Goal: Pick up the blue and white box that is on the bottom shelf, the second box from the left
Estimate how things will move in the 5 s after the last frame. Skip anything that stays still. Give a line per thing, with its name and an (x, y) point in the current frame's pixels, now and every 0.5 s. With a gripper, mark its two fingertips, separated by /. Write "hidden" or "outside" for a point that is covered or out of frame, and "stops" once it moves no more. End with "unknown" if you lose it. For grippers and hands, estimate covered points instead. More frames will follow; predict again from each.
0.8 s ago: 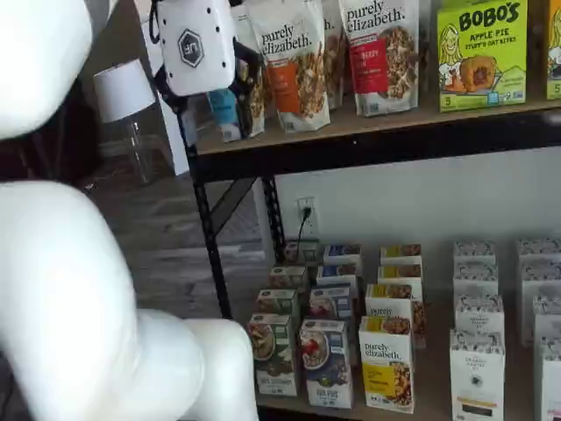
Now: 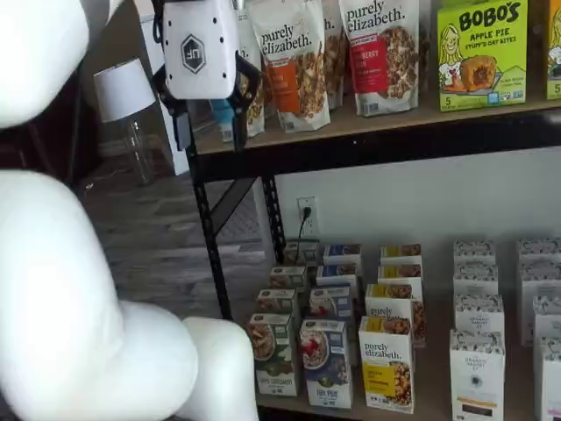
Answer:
gripper: (185, 141)/(237, 143) (188, 157)/(238, 159) (196, 178)/(244, 179) (201, 197)/(248, 201) (210, 212)/(255, 216) (218, 231)/(261, 234) (225, 252)/(267, 254) (232, 260)/(272, 263) (240, 269)/(280, 272) (251, 280)/(290, 282) (257, 287)/(296, 288)

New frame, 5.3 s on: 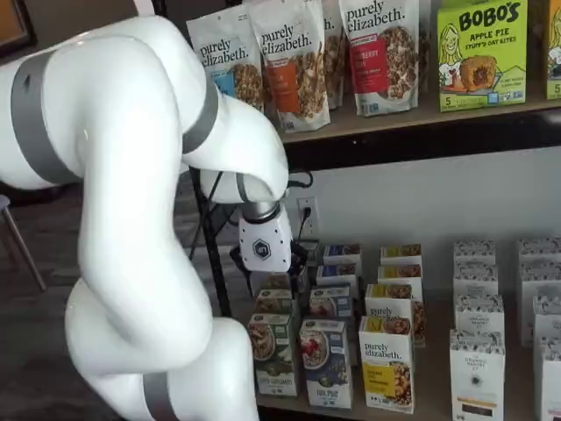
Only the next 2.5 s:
gripper: (257, 289)/(295, 290) (267, 292)/(305, 294) (275, 298)/(312, 301) (277, 303)/(312, 306) (281, 305)/(315, 307) (285, 305)/(318, 307)

